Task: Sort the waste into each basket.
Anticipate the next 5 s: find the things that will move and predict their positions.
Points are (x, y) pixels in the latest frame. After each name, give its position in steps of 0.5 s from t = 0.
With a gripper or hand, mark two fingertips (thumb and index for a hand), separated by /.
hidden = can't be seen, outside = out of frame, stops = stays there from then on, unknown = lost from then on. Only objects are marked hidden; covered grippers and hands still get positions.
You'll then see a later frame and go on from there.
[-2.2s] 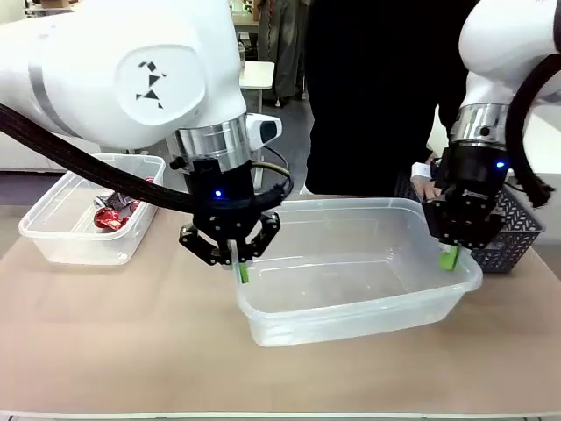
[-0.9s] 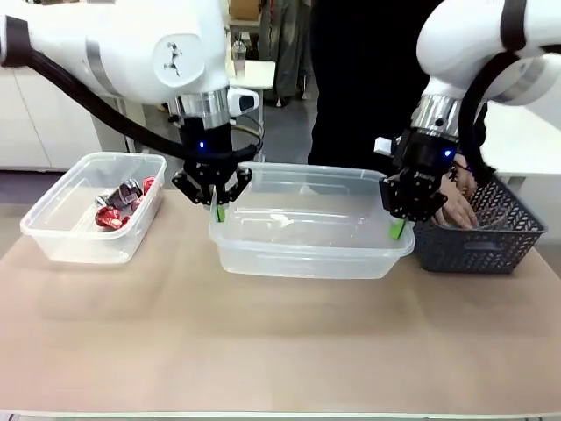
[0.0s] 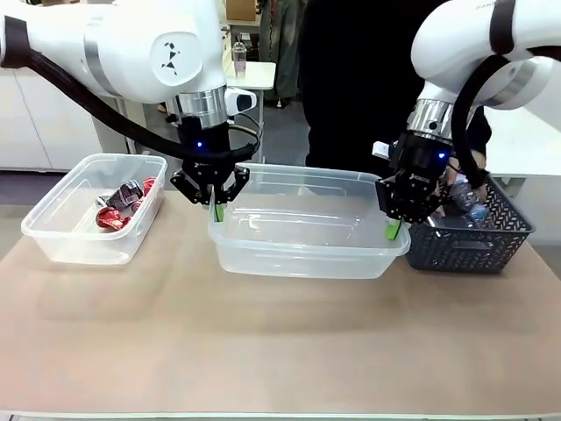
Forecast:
plastic bottle with blue cap: (464, 196) hidden (295, 203) (295, 236) (298, 252) (300, 257) stops
tall clear plastic bottle: (457, 229) (452, 221) (448, 215) (458, 191) (370, 145) (304, 159) (317, 210) (315, 225) stops
clear plastic cup: (477, 230) (477, 230) (477, 230) (477, 230) (477, 230) (477, 230) (469, 223) hidden (320, 135) (311, 202) (309, 220)
hand on the left: (450, 181)/(441, 211) (415, 134)/(412, 160) (325, 177)/(327, 201) (305, 209)/(310, 233) (299, 146)/(293, 159) (300, 125)/(288, 140) (334, 155)/(328, 173) (342, 118)/(329, 138) (328, 118)/(316, 136) (326, 145)/(325, 155) (298, 122)/(292, 134)
hand on the right: (452, 180)/(480, 198) (441, 191)/(452, 193) (435, 185)/(453, 194) (429, 163)/(445, 178) (439, 169)/(458, 190) (456, 218)/(489, 227) (437, 190)/(467, 200) (404, 121)/(407, 149) (388, 90)/(373, 137) outside outside

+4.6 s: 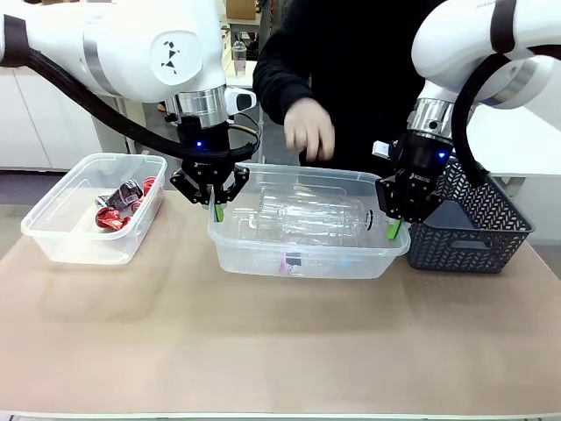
large clear plastic bin: (309, 222) (309, 222) (309, 222) (299, 188) (294, 183) (292, 181) stops
plastic bottle with blue cap: (303, 258) (303, 258) (303, 258) (295, 218) (291, 210) (290, 206) (290, 206) (290, 205) (291, 202) (291, 206) (289, 206)
tall clear plastic bottle: (315, 218) (316, 225) (316, 225) (309, 189) (304, 182) (302, 178) stops
clear plastic cup: (309, 215) (309, 221) (309, 221) (302, 184) (297, 177) (295, 173) (295, 172) (295, 172) (295, 168) (295, 173) (292, 173)
hand on the left: (325, 151)/(327, 159) (291, 115)/(283, 128) (249, 136)/(252, 171) (236, 132)/(255, 173) (233, 135)/(252, 172) (232, 135)/(251, 171) (232, 135)/(251, 170) (232, 134)/(251, 169) (235, 132)/(252, 168) (230, 134)/(248, 169) (227, 135)/(245, 170)
hand on the right: outside outside (373, 133)/(352, 193) (353, 134)/(338, 178) (346, 135)/(333, 174) (343, 135)/(331, 171) stops
robot's left gripper: (221, 218)/(216, 218) (221, 218)/(216, 218) (221, 218)/(216, 218) (218, 187)/(213, 187) (216, 177)/(212, 177) (218, 177)/(214, 177) (218, 176)/(213, 177) (220, 176)/(211, 176) (235, 167)/(211, 169) (241, 160)/(201, 164) (239, 160)/(197, 164)
robot's right gripper: (394, 239)/(389, 238) (394, 239)/(389, 238) (394, 239)/(389, 238) (379, 207)/(375, 206) (367, 191)/(363, 190) (368, 191)/(364, 190) (368, 191)/(364, 190) (369, 190)/(363, 189) (372, 178)/(353, 175) (382, 177)/(348, 171) (383, 175)/(346, 169)

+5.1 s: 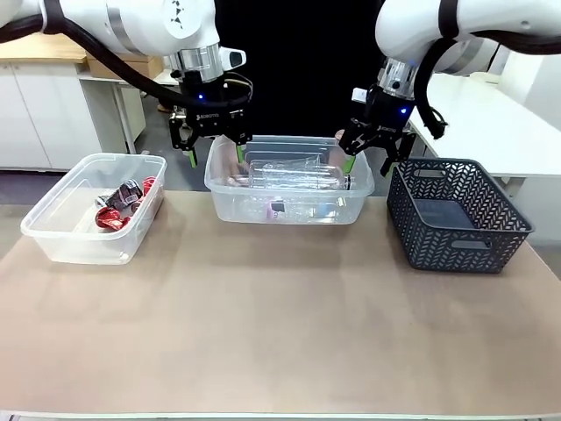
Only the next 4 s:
large clear plastic bin: (288, 180) (292, 182) (288, 185) (284, 176) (280, 167) (240, 189) (208, 206) (204, 208) (201, 210)
plastic bottle with blue cap: (288, 206) (291, 208) (287, 212) (282, 201) (278, 190) (231, 201) (192, 209) (188, 211) (184, 213)
tall clear plastic bottle: (299, 177) (302, 179) (299, 183) (296, 171) (293, 159) (259, 187) (231, 209) (228, 211) (225, 213)
clear plastic cup: (292, 173) (295, 175) (292, 179) (288, 168) (285, 158) (241, 181) (204, 200) (199, 203) (194, 205)
hand on the left: (227, 135)/(245, 170) (229, 136)/(250, 172) (229, 132)/(249, 173) (222, 126)/(241, 167) (215, 119)/(232, 161) (219, 139)/(228, 170) (223, 155)/(224, 177) outside outside
hand on the right: (340, 133)/(330, 168) (343, 135)/(333, 171) (343, 138)/(332, 174) (342, 132)/(332, 170) (342, 126)/(332, 167) (290, 176)/(285, 208) (256, 214)/(254, 237) (294, 200)/(295, 217) (332, 186)/(335, 197)
robot's left gripper: (240, 161)/(197, 164) (240, 160)/(197, 164) (248, 152)/(204, 157) (220, 158)/(165, 161) (222, 161)/(168, 163) (190, 99)/(160, 131) (97, 12)/(125, 86) (118, 24)/(135, 94) (114, 23)/(132, 93)
robot's right gripper: (383, 175)/(347, 170) (383, 175)/(347, 169) (389, 157)/(351, 150) (462, 162)/(415, 155) (463, 164)/(416, 157) (482, 118)/(465, 59) (509, 101)/(530, 24) (502, 103)/(519, 26) (505, 104)/(521, 28)

